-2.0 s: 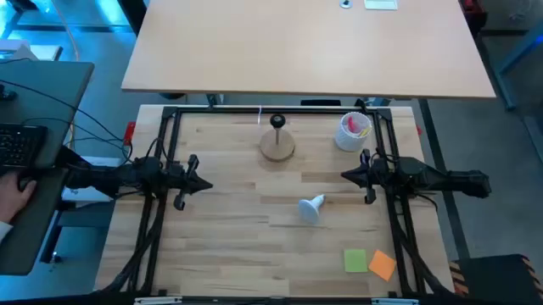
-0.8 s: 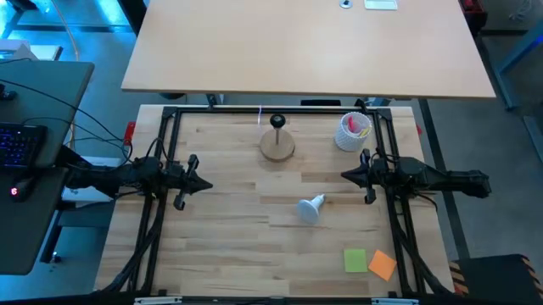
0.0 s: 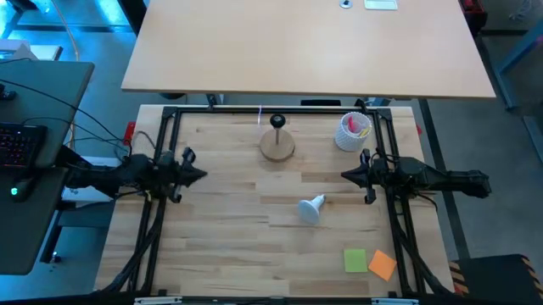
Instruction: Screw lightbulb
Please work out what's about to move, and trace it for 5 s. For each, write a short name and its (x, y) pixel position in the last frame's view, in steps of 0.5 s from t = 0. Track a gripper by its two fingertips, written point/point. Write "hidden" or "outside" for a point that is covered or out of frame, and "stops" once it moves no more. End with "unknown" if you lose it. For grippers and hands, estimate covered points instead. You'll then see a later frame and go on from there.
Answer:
wooden lamp stand with black socket: (277, 141) (277, 141) (277, 141) (277, 141) (279, 144) (279, 163) (276, 177) stops
robot's left gripper: (206, 171)/(206, 171) (235, 155)/(236, 158) (266, 135)/(269, 145) (280, 129)/(284, 137) (283, 135)/(284, 136) (284, 160)/(284, 161) (280, 169)/(281, 171) (267, 166)/(271, 174) (255, 179)/(259, 190) (275, 209)/(278, 221) (286, 207)/(289, 219)
robot's right gripper: (341, 175)/(341, 175) (341, 175)/(341, 175) (341, 175)/(341, 175) (341, 175)/(341, 175) (341, 175)/(341, 175) (341, 175)/(341, 175) (341, 175)/(341, 175) (341, 175)/(341, 175) (340, 175)/(340, 175) (340, 175)/(340, 175) (344, 189)/(344, 189)

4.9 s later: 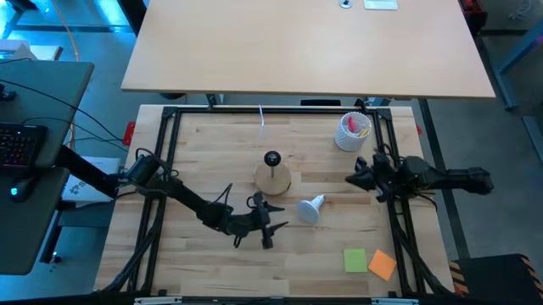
white light bulb: (311, 209) (311, 209) (311, 209) (310, 209) (305, 208) (289, 199) (293, 145) (278, 136) (280, 146) (274, 141) (271, 146)
robot's left gripper: (285, 209)/(288, 221) (287, 208)/(289, 220) (271, 209)/(273, 220) (258, 205)/(262, 216) (258, 205)/(262, 216) (251, 204)/(256, 215) (259, 210)/(262, 219) (255, 196)/(256, 200) (262, 187)/(264, 190) (254, 178)/(256, 180) (254, 178)/(256, 181)
robot's right gripper: (345, 181)/(345, 181) (332, 204)/(331, 202) (324, 205)/(322, 192) (320, 209)/(315, 196) (309, 211)/(306, 202) (293, 203)/(291, 195) (282, 154)/(280, 145) (273, 148)/(270, 140) (273, 155)/(270, 146) (268, 152)/(267, 144) (267, 157)/(265, 149)

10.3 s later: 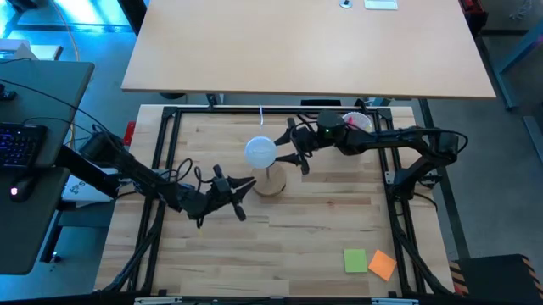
white light bulb: (260, 152) (260, 152) (260, 154) (255, 153) (255, 149) (262, 144) stops
robot's left gripper: (254, 178)/(255, 181) (252, 178)/(253, 181) (252, 179)/(253, 181) (252, 179)/(253, 182) (251, 179)/(253, 182) (249, 174)/(250, 176) (250, 175)/(252, 178) (251, 175)/(253, 178) (264, 155)/(265, 157) (264, 138)/(264, 138) (266, 140)/(267, 140)
robot's right gripper: (273, 160)/(269, 147) (271, 162)/(266, 146) (262, 165)/(258, 148) (260, 157)/(258, 150) (259, 148)/(258, 140) (274, 148)/(272, 141) (267, 153)/(265, 146) stops

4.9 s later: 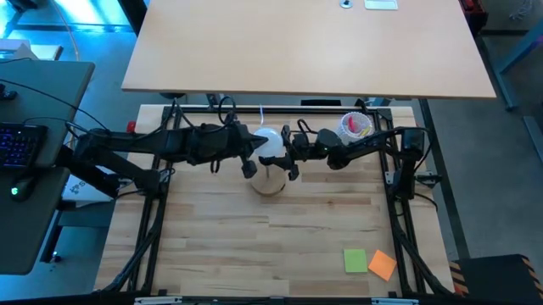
white light bulb: (266, 144) (266, 144) (266, 144) (266, 144) (266, 144) (269, 143) (279, 148) (290, 153) (300, 157) (309, 157) (318, 158)
robot's left gripper: (266, 139)/(266, 139) (266, 140)/(266, 140) (267, 138)/(267, 138) (263, 135)/(263, 135) (244, 157)/(244, 157) (239, 162)/(239, 162) (246, 156)/(246, 156) (250, 161)/(250, 161) (251, 162)/(251, 163) (253, 166)/(253, 166) (254, 167)/(254, 167)
robot's right gripper: (265, 157)/(263, 146) (276, 152)/(275, 141) (285, 149)/(286, 136) (285, 145)/(287, 133) (289, 133)/(289, 132) (299, 126)/(299, 126) (296, 122)/(296, 122) (302, 125)/(302, 125) (309, 151)/(313, 142) (314, 160)/(322, 154) (328, 172)/(338, 166)

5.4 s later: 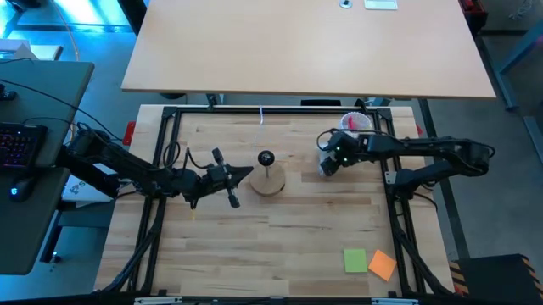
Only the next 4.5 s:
white light bulb: (326, 158) (306, 152) (298, 144) (279, 131) (266, 137) (262, 141) (260, 144) stops
robot's left gripper: (254, 167)/(254, 167) (254, 169)/(254, 169) (254, 168)/(254, 168) (249, 164)/(249, 164) (237, 137)/(237, 137) (257, 134)/(257, 134) (262, 130)/(262, 130) (262, 134)/(262, 134) stops
robot's right gripper: (324, 164)/(333, 158) (308, 163)/(316, 156) (300, 157)/(304, 152) (276, 129)/(277, 123) (261, 149)/(260, 141) (255, 152)/(253, 145) (254, 156)/(252, 149) (252, 157)/(251, 150) (252, 160)/(251, 150) (254, 162)/(253, 151)

